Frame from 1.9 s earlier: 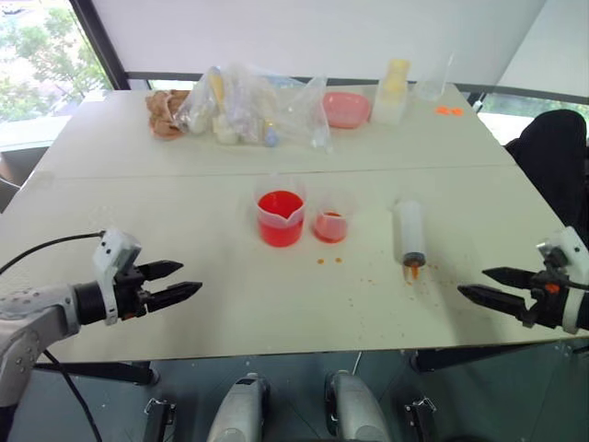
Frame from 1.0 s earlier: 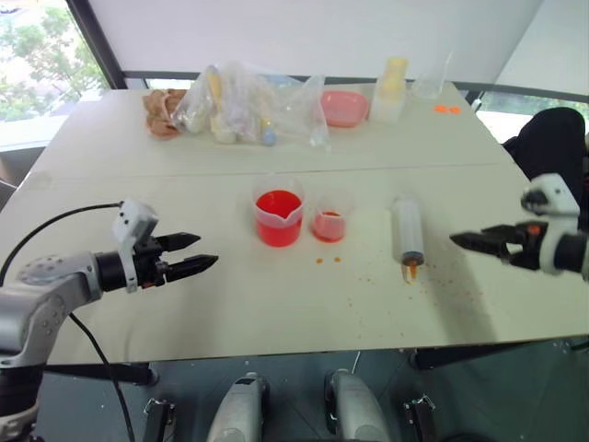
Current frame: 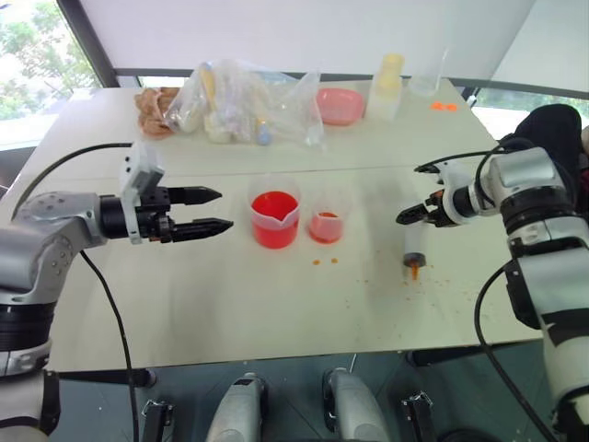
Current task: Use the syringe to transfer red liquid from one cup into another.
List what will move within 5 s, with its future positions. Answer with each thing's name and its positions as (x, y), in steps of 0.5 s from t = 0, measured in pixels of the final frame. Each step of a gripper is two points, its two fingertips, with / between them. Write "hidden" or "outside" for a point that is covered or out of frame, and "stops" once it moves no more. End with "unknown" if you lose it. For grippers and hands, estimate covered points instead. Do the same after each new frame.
clear syringe with orange tip: (411, 232) (403, 155) (300, 112) (268, 139) (264, 151) (265, 154) (264, 154) (262, 150) (255, 152) (262, 146) (284, 96)
left gripper: (222, 195)/(234, 224) (213, 184)/(227, 211) (195, 168)/(211, 191) (200, 103)/(220, 132) (229, 79)/(248, 112) (248, 76)/(262, 108) (256, 89)/(261, 103) (257, 84)/(259, 94) (232, 81)/(244, 105) (194, 125)/(211, 159) (184, 126)/(205, 150)
right gripper: (396, 221)/(416, 215) (385, 133)/(404, 128) (278, 90)/(307, 81) (245, 119)/(276, 108) (242, 136)/(271, 126) (244, 141)/(274, 131) (243, 140)/(274, 132) (242, 141)/(273, 132) (235, 147)/(266, 137) (242, 145)/(271, 135) (265, 76)/(301, 78)

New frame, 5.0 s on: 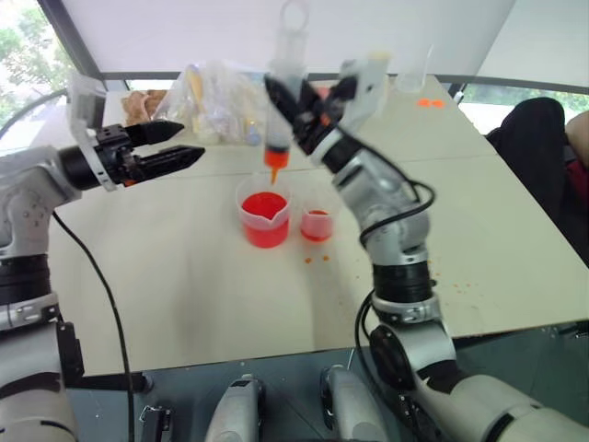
clear syringe with orange tip: (284, 96) (332, 120) (337, 128) (336, 128) (332, 133) (327, 140) (326, 141) (324, 143) (323, 145) (330, 137) (338, 129)
left gripper: (184, 126)/(205, 150) (238, 92)/(260, 122) (298, 58)/(318, 97) (320, 45)/(338, 87) (322, 34)/(341, 77) (321, 22)/(341, 67) (322, 41)/(337, 77) (326, 58)/(334, 81) (329, 75)/(331, 86) (331, 78)/(335, 96) (331, 85)/(339, 110)
right gripper: (265, 76)/(301, 78) (316, 105)/(350, 104) (320, 115)/(354, 112) (319, 115)/(353, 112) (315, 120)/(349, 117) (309, 127)/(342, 123) (308, 129)/(341, 125) (306, 132)/(338, 127) (304, 134)/(336, 129) (312, 122)/(346, 118) (321, 108)/(357, 106)

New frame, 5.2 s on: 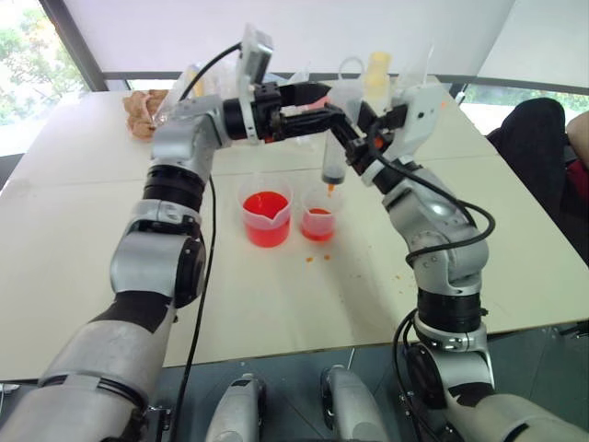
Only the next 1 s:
clear syringe with orange tip: (341, 126) (379, 172) (409, 231)
left gripper: (331, 87)/(341, 116) (298, 165)/(309, 195) (272, 240)/(283, 275)
right gripper: (325, 103)/(362, 101) (363, 148)/(388, 144) (393, 208)/(405, 203)

